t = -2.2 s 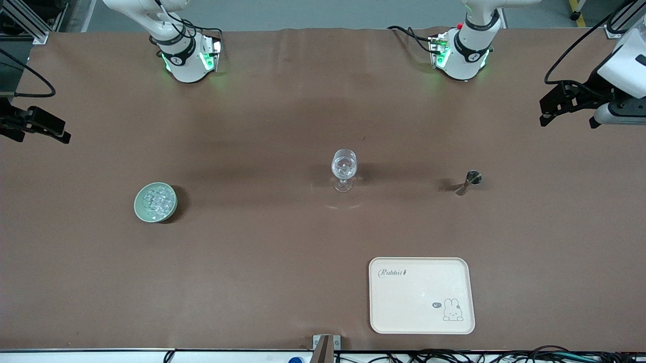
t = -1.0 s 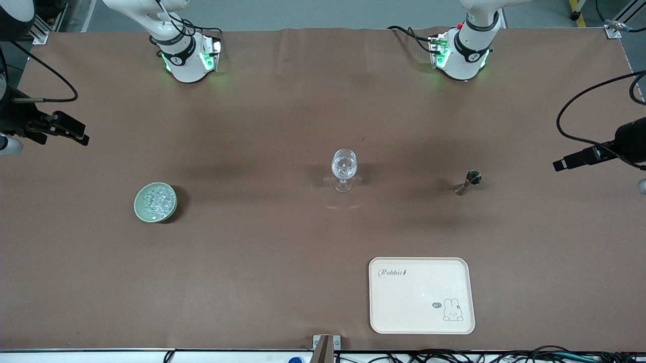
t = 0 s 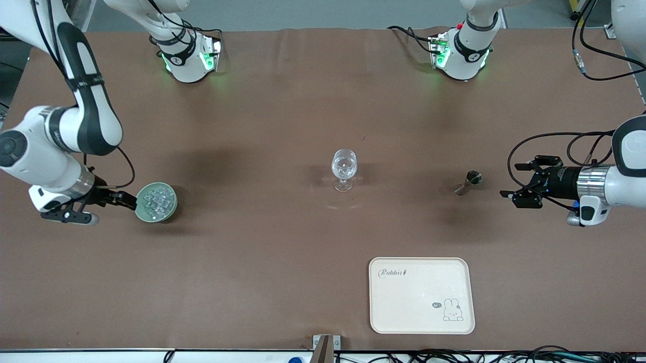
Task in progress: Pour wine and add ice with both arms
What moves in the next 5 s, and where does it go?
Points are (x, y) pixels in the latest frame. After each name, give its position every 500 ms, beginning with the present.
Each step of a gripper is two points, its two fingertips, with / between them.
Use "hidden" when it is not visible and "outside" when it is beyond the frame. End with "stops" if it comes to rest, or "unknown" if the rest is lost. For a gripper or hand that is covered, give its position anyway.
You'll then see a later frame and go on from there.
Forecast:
clear ice cube: (159, 202) (159, 202) (159, 202) (159, 202) (159, 202) (159, 202) (139, 206) (109, 197) (95, 167) (84, 143) (77, 139)
robot's left gripper: (502, 193)/(515, 168) (500, 194)/(506, 170) (490, 199)/(493, 176) (482, 199)/(484, 178) (474, 197)/(476, 178) (470, 195)/(472, 176) (466, 193)/(468, 176) (464, 193)/(465, 177) (462, 192)/(464, 178) stops
robot's right gripper: (104, 204)/(133, 207) (126, 200)/(151, 206) (140, 198)/(162, 204) (147, 197)/(166, 203) (151, 198)/(164, 203) (151, 201)/(158, 203) (132, 206)/(139, 209) (97, 201)/(106, 203) (86, 161)/(97, 162) (77, 142)/(89, 142) (73, 135)/(85, 135)

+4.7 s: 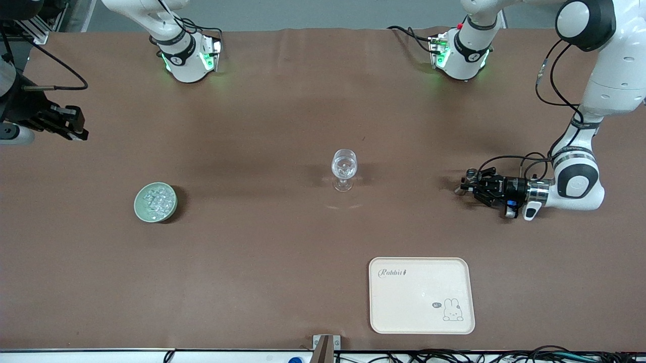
metal jigger: (466, 181) (464, 184) (462, 187) (441, 188) (406, 183) (388, 173) (370, 164) (363, 159) (360, 156) stops
robot's left gripper: (461, 186)/(461, 181) (459, 190)/(459, 184) (456, 192)/(456, 187) (435, 193)/(436, 186) (398, 188)/(399, 181) (375, 175)/(376, 169) (369, 170)/(371, 163) (366, 165)/(367, 159) (363, 162)/(365, 156) stops

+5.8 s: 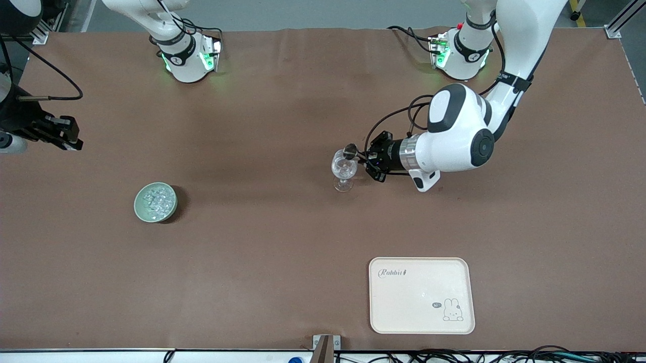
metal jigger: (355, 154) (386, 188) (416, 222) (446, 256) (455, 276) stops
clear ice cube: (73, 148) (81, 152) (90, 156) (99, 159) (194, 177) (280, 177) (329, 166) (345, 161) stops
robot's left gripper: (360, 161)/(361, 155) (374, 181)/(374, 174) (404, 234)/(404, 226) (440, 263)/(438, 255) (451, 285)/(448, 278) (450, 288)/(446, 281) (448, 288)/(445, 282) (453, 293)/(443, 276) (476, 296)/(460, 268) (487, 273)/(481, 245) (499, 247)/(505, 219)
robot's right gripper: (69, 146)/(80, 146) (69, 147)/(80, 147) (70, 147)/(81, 147) (91, 157)/(102, 158) (189, 176)/(199, 178) (276, 182)/(285, 185) (312, 166)/(321, 169) (330, 157)/(338, 160) (338, 162)/(346, 165) (341, 160)/(350, 162) (344, 156)/(352, 159)

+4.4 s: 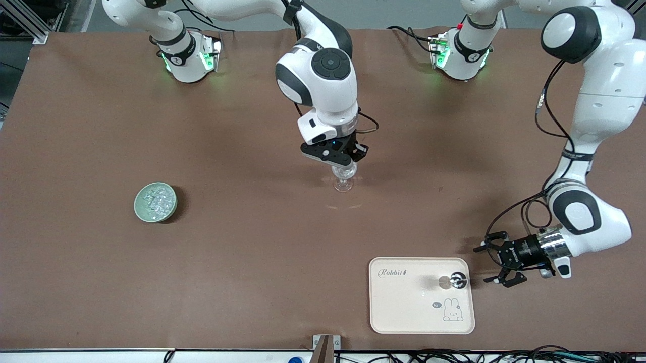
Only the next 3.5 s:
robot's left gripper: (485, 281)/(474, 253) (499, 254)/(501, 227) (493, 232)/(510, 208) (499, 212)/(529, 198) (518, 182)/(560, 178) (532, 137)/(576, 135) (534, 114)/(577, 113) (534, 109)/(576, 111)
robot's right gripper: (340, 161)/(349, 163) (344, 156)/(353, 158) (343, 156)/(352, 159) (325, 154)/(354, 163) (248, 171)/(282, 180) (112, 171)/(149, 178) (51, 142)/(89, 146) (28, 126)/(70, 126)

